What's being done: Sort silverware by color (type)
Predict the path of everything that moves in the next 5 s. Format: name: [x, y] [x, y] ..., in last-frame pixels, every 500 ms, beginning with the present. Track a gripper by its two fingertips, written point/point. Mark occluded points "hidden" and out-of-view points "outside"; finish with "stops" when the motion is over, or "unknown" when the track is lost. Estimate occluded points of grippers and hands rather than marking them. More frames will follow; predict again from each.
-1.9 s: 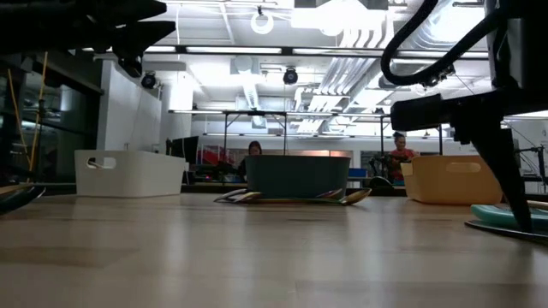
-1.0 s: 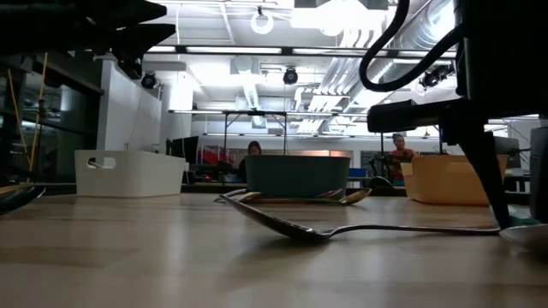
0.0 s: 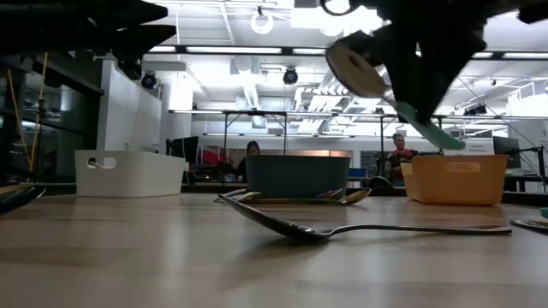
teal-handled spoon: [390, 99] [385, 66] [378, 82] [367, 98] [395, 110] [423, 122] hidden hidden hidden hidden hidden
robot's left gripper: [176, 28]/[168, 13] [176, 27]/[168, 11] [175, 21]/[168, 5] [179, 16]/[173, 4] [185, 30]/[182, 19] [185, 29]/[182, 17] [184, 24]/[181, 12] [184, 24]/[181, 12] [185, 29]/[182, 17] stops
robot's right gripper: [415, 121]/[407, 122] [394, 83]/[390, 83] [382, 93]/[380, 93] [372, 107]/[370, 107] [376, 106]/[376, 105] [423, 126]/[426, 125] [449, 157]/[452, 157] [449, 163]/[461, 161] [383, 119]/[392, 127] [328, 51]/[327, 71] [327, 53]/[326, 72]

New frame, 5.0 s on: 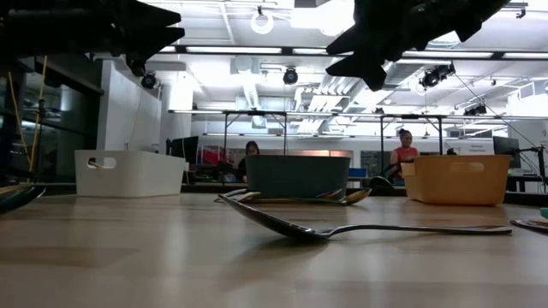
silver metal spoon: [360, 225] [360, 225] [360, 225] [360, 225] [360, 225] [360, 225] [360, 225] [372, 227] [365, 178] [350, 119] [333, 82]
robot's left gripper: [185, 31]/[182, 19] [185, 31]/[182, 19] [185, 33]/[182, 21] [197, 53]/[195, 40] [186, 71]/[174, 55] [206, 73]/[202, 62] [201, 40]/[193, 23] [202, 42]/[196, 27] [202, 54]/[203, 45] [205, 64]/[209, 58] [223, 89]/[223, 84]
robot's right gripper: [327, 53]/[326, 72] [326, 54]/[326, 73] [316, 78]/[318, 90] [302, 106]/[301, 115] [331, 76]/[319, 99] [411, 138]/[377, 150] [397, 245]/[369, 233] [401, 256]/[398, 254] [357, 178]/[357, 178] [350, 115]/[350, 115] [324, 75]/[324, 75]

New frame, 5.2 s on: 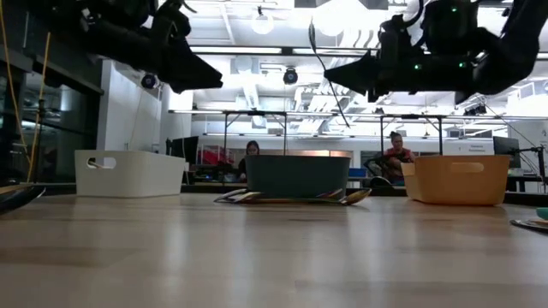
silver metal spoon: [326, 74] [314, 67] [311, 69] [301, 98] [291, 142] hidden hidden hidden hidden hidden hidden
robot's left gripper: [223, 83]/[222, 77] [217, 47]/[218, 42] [202, 46]/[208, 48] [199, 54]/[206, 56] [200, 74]/[206, 72] [207, 75]/[209, 65] [212, 63]/[210, 51] stops
robot's right gripper: [324, 74]/[324, 74] [313, 70]/[313, 70] [311, 72]/[311, 72] [294, 101]/[294, 101] [297, 155]/[297, 155] [297, 155]/[299, 156] [285, 99]/[285, 106] [279, 180]/[278, 178] [266, 186]/[267, 186] [272, 192]/[272, 191] [275, 170]/[276, 170]

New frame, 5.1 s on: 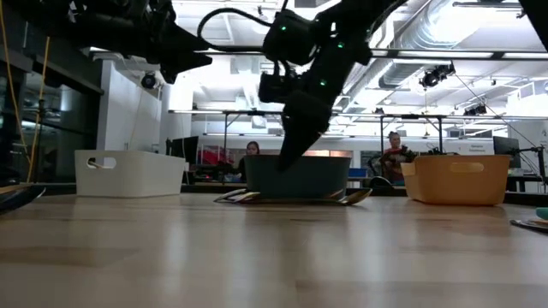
iridescent rainbow spoon: [287, 198] [287, 198] [287, 198] [288, 199] [289, 200] [289, 201] [290, 202] [307, 161] [329, 110] [309, 38] [309, 44]
robot's left gripper: [212, 61]/[210, 49] [212, 62]/[209, 49] [212, 62]/[209, 50] [212, 62]/[209, 50] [212, 62]/[209, 50] [212, 62]/[209, 50] [212, 62]/[209, 50] [212, 62]/[209, 50] [213, 49]/[209, 38] [202, 31]/[194, 18] [203, 43]/[196, 30]
robot's right gripper: [279, 172]/[280, 172] [269, 177]/[275, 177] [278, 191]/[285, 191] [273, 194]/[280, 194] [273, 197]/[280, 196] [268, 187]/[272, 187] [272, 209]/[276, 208] [285, 183]/[285, 182] [309, 110]/[310, 110] [298, 29]/[298, 29] [297, 35]/[297, 35]

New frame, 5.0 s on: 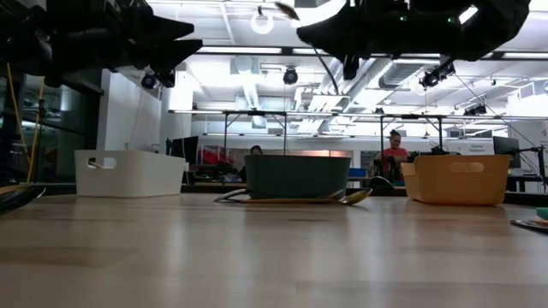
iridescent rainbow spoon: [309, 44] [403, 38] hidden hidden hidden hidden hidden hidden hidden hidden hidden
robot's left gripper: [203, 43]/[196, 30] [203, 54]/[196, 39] [196, 66]/[187, 48] [197, 57]/[188, 38] [196, 58]/[187, 40] [196, 58]/[187, 39] [196, 56]/[187, 39] [196, 55]/[186, 39] [198, 54]/[189, 41] [191, 47]/[179, 30] [150, 70]/[137, 54]
robot's right gripper: [297, 35]/[297, 35] [363, 52]/[363, 52] outside outside outside outside [422, 13]/[424, 28] [271, 74]/[272, 83] [223, 48]/[223, 54] outside outside

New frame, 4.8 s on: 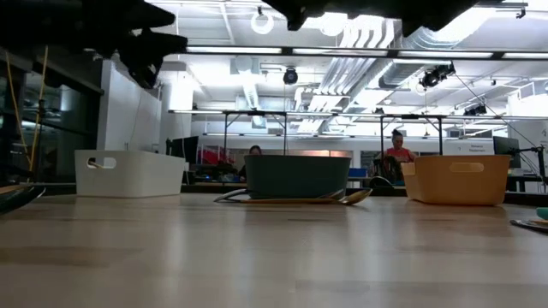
robot's left gripper: [186, 41]/[174, 21] [9, 106]/outside outside outside outside outside outside outside outside outside outside
robot's right gripper: outside outside outside outside outside outside outside/[249, 2] stops

